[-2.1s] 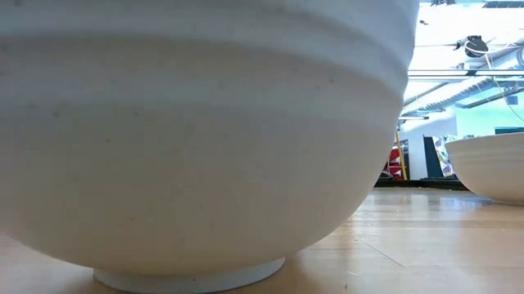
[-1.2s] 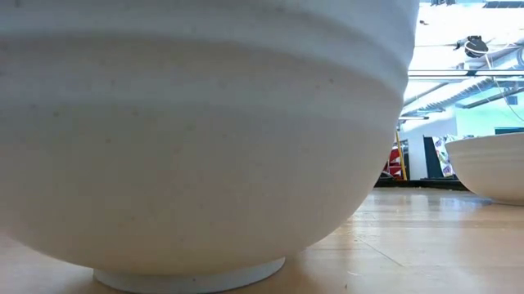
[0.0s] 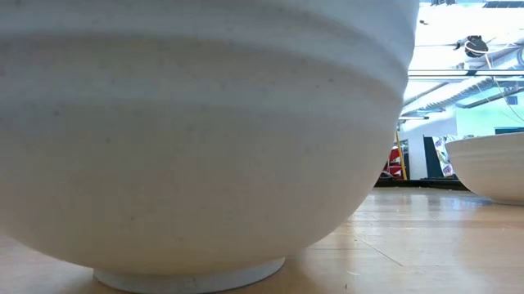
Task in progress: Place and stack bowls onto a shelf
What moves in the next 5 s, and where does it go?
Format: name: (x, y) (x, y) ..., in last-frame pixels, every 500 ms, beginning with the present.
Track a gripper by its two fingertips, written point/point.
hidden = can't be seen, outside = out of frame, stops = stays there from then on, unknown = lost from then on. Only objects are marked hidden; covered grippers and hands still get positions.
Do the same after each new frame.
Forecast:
robot's left gripper: (243, 123)/(236, 121) (249, 134)/(243, 132) (250, 152)/(246, 151) (253, 150)/(252, 150) (246, 53)/(246, 53) (224, 77)/(224, 77) (222, 101)/(222, 101) (217, 130)/(218, 130) (212, 137)/(214, 136) (226, 112)/(228, 110) (235, 18)/(236, 13)

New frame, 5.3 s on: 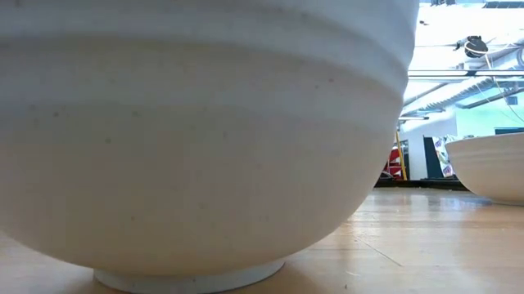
white ribbed bowl: (190, 118) (190, 118) (190, 118) (190, 118) (190, 118) (190, 118) (193, 115) (309, 113) (285, 65) (261, 18) (264, 45)
robot's right gripper: outside (411, 1)/(408, 9) (388, 20)/(383, 33) (333, 12)/(325, 31) (283, 48)/(282, 68) (311, 80)/(305, 100) (303, 140)/(297, 153) (275, 154)/(275, 155) (248, 73)/(248, 73) (262, 11)/(262, 11) (274, 49)/(274, 49)

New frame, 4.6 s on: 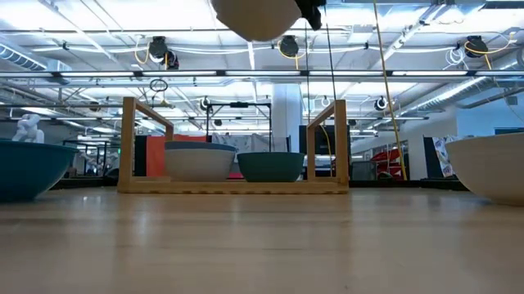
white ribbed bowl: (256, 8) (264, 56) (268, 106) (272, 135) (277, 140) (277, 140) (276, 144) (274, 148) stops
robot's left gripper: outside outside outside outside outside outside outside outside outside outside (264, 27)/(267, 24)
robot's right gripper: (267, 16)/(267, 16) (276, 56)/(276, 56) (274, 105)/(274, 105) (278, 130)/(278, 130) (284, 135)/(284, 135) (282, 133)/(282, 133) (285, 136)/(286, 136) (282, 134)/(283, 135) (274, 79)/(275, 79) outside outside

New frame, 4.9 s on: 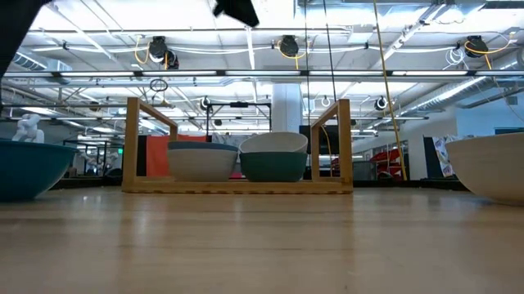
robot's left gripper: (254, 18)/(257, 16) (285, 73)/(288, 71) (286, 103)/(289, 102) (283, 124)/(286, 123) (279, 139)/(282, 139) (281, 93)/(285, 91) (242, 5)/(244, 3) (217, 0)/outside outside outside outside
robot's right gripper: outside outside outside outside outside outside (363, 9)/(363, 10) (427, 45)/(425, 48) (444, 32)/(441, 41) (495, 100)/(488, 107) (480, 135)/(473, 139)

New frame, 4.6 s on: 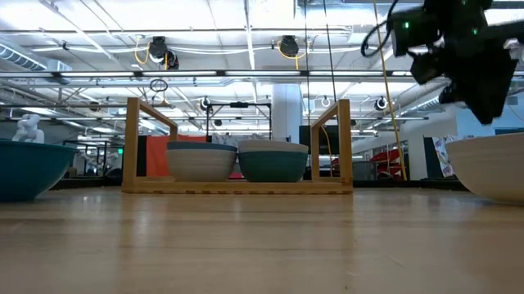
white ribbed bowl: (509, 167) (509, 167) (509, 167) (500, 167) (478, 157) (428, 123) (356, 91) (284, 60) (268, 93) (273, 133) (278, 145)
robot's right gripper: (496, 117)/(489, 122) (477, 134)/(471, 138) (475, 143)/(471, 146) (454, 158)/(450, 161) (448, 179)/(448, 179) (402, 142)/(402, 142) (330, 54)/(330, 54) (278, 56)/(278, 56) (273, 98)/(273, 98) (276, 137)/(276, 137) (281, 152)/(281, 152)

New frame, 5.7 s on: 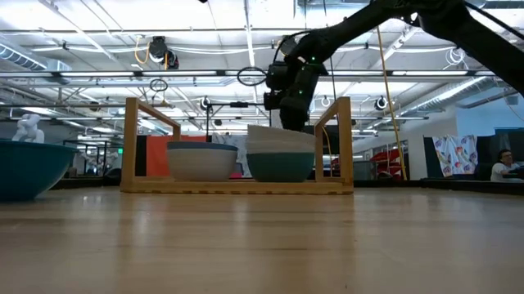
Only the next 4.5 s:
robot's left gripper: outside outside outside outside outside (183, 3)/outside outside outside outside outside
robot's right gripper: (284, 148)/(285, 149) (283, 129)/(282, 131) (274, 119)/(274, 120) (270, 130)/(270, 130) (272, 129)/(272, 129) (305, 31)/(305, 31) outside outside outside outside

